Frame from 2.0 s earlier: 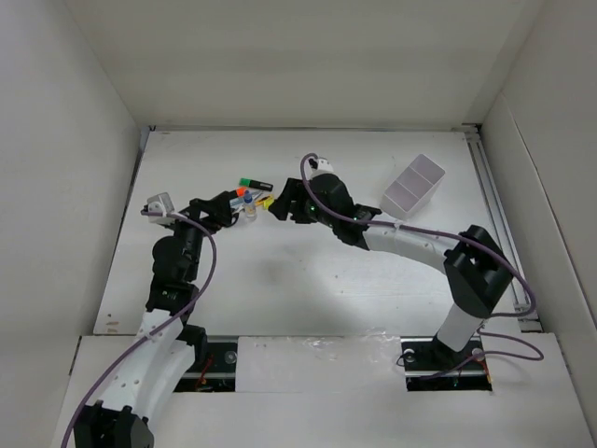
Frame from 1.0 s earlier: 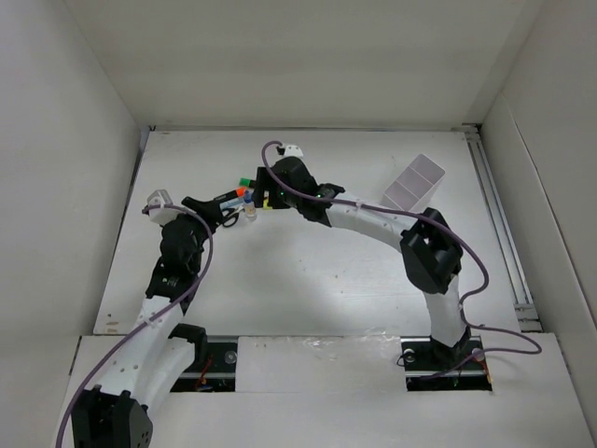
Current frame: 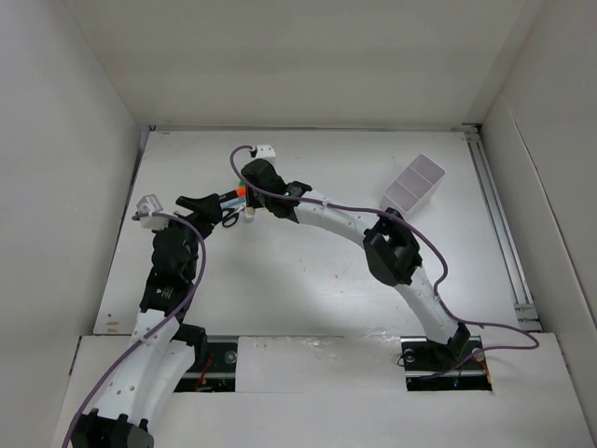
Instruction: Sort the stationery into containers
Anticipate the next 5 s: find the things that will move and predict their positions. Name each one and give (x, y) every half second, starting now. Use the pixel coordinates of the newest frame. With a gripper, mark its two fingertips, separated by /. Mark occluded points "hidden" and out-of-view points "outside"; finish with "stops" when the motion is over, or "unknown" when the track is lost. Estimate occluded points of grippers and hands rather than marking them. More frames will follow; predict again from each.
small clear bottle with blue cap: (249, 206) hidden hidden hidden hidden hidden hidden (430, 179) stops
left gripper: (178, 199)/(217, 194) (194, 194)/(236, 194) (213, 190)/(249, 199) (225, 187)/(260, 200) (222, 186)/(257, 199) (218, 186)/(254, 197) (215, 186)/(251, 195) stops
right gripper: (247, 207)/(256, 207) (284, 172)/(291, 177) (368, 153)/(376, 159) (420, 166)/(429, 170) (384, 170)/(396, 173) (348, 174)/(364, 176) (312, 177)/(331, 178) (287, 181)/(307, 182) (284, 185)/(303, 186) (282, 188)/(299, 190) (280, 191)/(295, 195)

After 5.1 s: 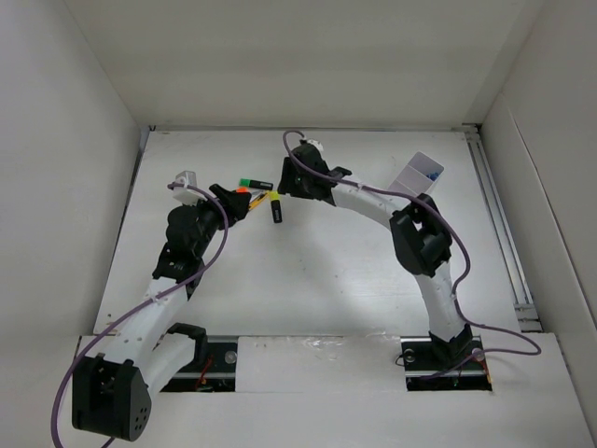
yellow-capped black highlighter: (275, 207) (275, 207) (279, 208) (284, 208) (315, 186) (350, 160) hidden (447, 147) (444, 149) hidden hidden
left gripper: (214, 186)/(250, 195) (214, 186)/(250, 195) (214, 186)/(250, 195) (214, 186)/(250, 195) (215, 186)/(251, 195) (219, 186)/(256, 197) (224, 187)/(261, 198) stops
right gripper: (279, 192)/(294, 196) (271, 198)/(285, 199) (272, 201)/(285, 202) (278, 203)/(290, 203) (311, 179)/(320, 181) (376, 151)/(384, 154) (434, 146)/(442, 149) (444, 144)/(451, 148) (443, 146)/(451, 149) (439, 147)/(447, 149) (432, 150)/(441, 148)

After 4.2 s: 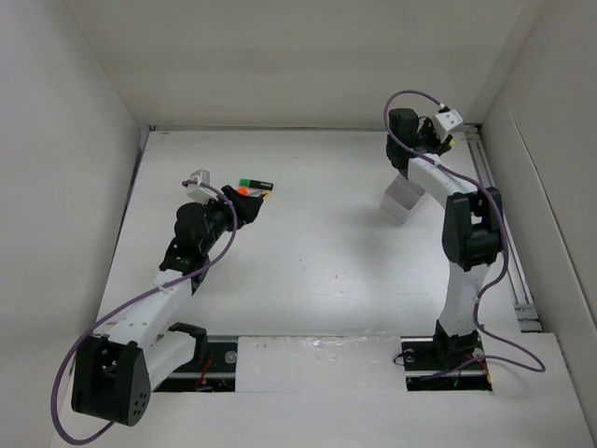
yellow-capped black highlighter: (442, 149) hidden hidden hidden (420, 176) (420, 176) (420, 176) (420, 176) (420, 176) (420, 176) hidden
green-capped black highlighter: (257, 185) (257, 185) (257, 185) (257, 185) (257, 185) (257, 185) (257, 185) (257, 185) (261, 180) (268, 175) (274, 176)
left gripper: (225, 187)/(262, 199) (225, 187)/(262, 199) (225, 187)/(262, 199) (225, 187)/(261, 199) (221, 187)/(250, 202) (228, 185)/(247, 195) (240, 190)/(260, 181) (247, 191)/(266, 176) (257, 188)/(275, 172) (267, 185)/(283, 173) (272, 187)/(287, 179)
right gripper: (442, 146)/(450, 149) (436, 148)/(444, 149) (430, 151)/(439, 148) (420, 156)/(433, 149) (353, 187)/(361, 194) (336, 200)/(343, 206) (338, 204)/(343, 210) (337, 205)/(342, 211) (338, 204)/(343, 210) (343, 199)/(351, 208) (348, 194)/(362, 206)

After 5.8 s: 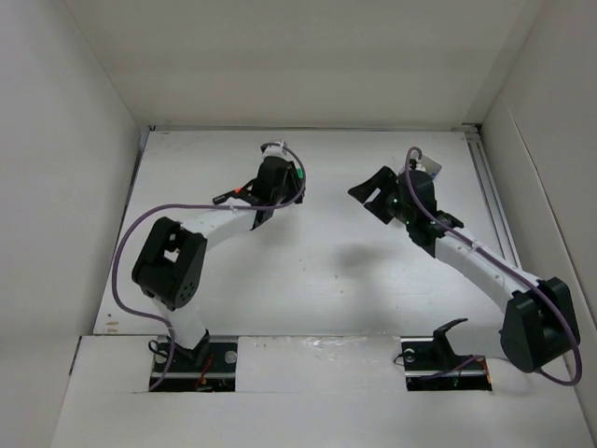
green-capped black highlighter: (299, 186) (320, 215) (331, 223) (337, 225) (339, 222) (380, 187) (427, 148) hidden hidden hidden hidden
left gripper: (296, 187)/(304, 185) (317, 219)/(325, 216) (328, 227)/(336, 223) (328, 220)/(341, 226) (326, 203)/(342, 229) (305, 198)/(330, 218) (301, 198)/(326, 218) (297, 196)/(322, 216) stops
right gripper: (349, 191)/(366, 206) (336, 203)/(352, 217) (333, 208)/(346, 219) (336, 207)/(346, 215) (341, 204)/(348, 211) (387, 175)/(392, 183) (436, 143)/(441, 149) (438, 145)/(445, 149) (438, 145)/(446, 149) (437, 143)/(445, 149) (434, 148)/(445, 151)

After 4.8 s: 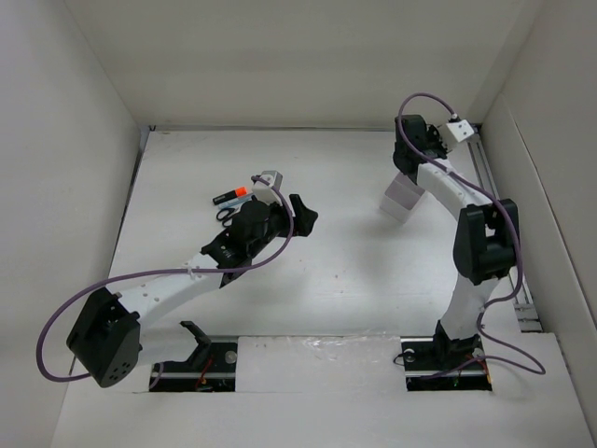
orange-capped black highlighter: (229, 195) (229, 195) (229, 195) (229, 195) (229, 195) (229, 195) (230, 195) (232, 192) (233, 186) stops
left gripper: (294, 195)/(318, 215) (294, 195)/(317, 215) (285, 182)/(303, 204) (234, 196)/(254, 183) (218, 205)/(239, 176) (207, 211)/(222, 179) (211, 217)/(223, 185) (211, 208)/(225, 176) (212, 194)/(229, 166) (215, 189)/(237, 164) (221, 193)/(247, 172)
right gripper: (436, 146)/(444, 151) (430, 153)/(448, 151) (407, 164)/(415, 172) (367, 191)/(373, 201) (345, 207)/(352, 218) (343, 210)/(349, 219) (340, 213)/(346, 221) (338, 214)/(344, 222) stops

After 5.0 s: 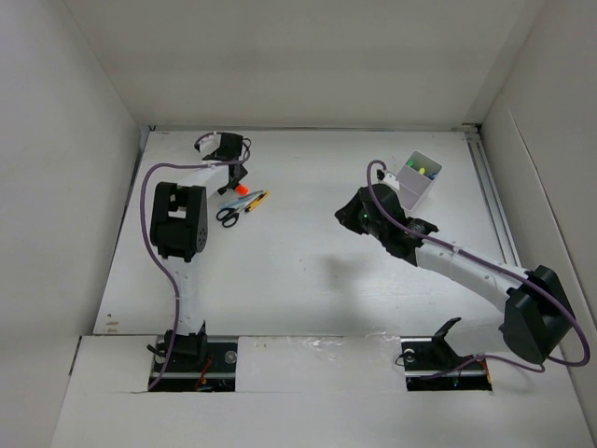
orange-capped black highlighter: (234, 184) (237, 184) (238, 185) hidden (298, 208) (313, 212) (323, 223) (328, 215) (373, 179) hidden hidden
left gripper: (220, 193)/(246, 172) (230, 195)/(254, 181) (232, 194)/(251, 183) (240, 198)/(251, 189) (294, 220)/(302, 216) (307, 224)/(316, 221) (315, 233)/(324, 232) (306, 206)/(326, 231) (281, 203)/(312, 218) stops
right gripper: (335, 214)/(341, 223) (333, 212)/(342, 222) (331, 207)/(348, 222) (333, 202)/(353, 217) (331, 200)/(351, 212) (320, 206)/(337, 216) (317, 203)/(332, 212) (327, 198)/(336, 205) (387, 162)/(393, 171) (435, 141)/(442, 146) (440, 141)/(448, 147)

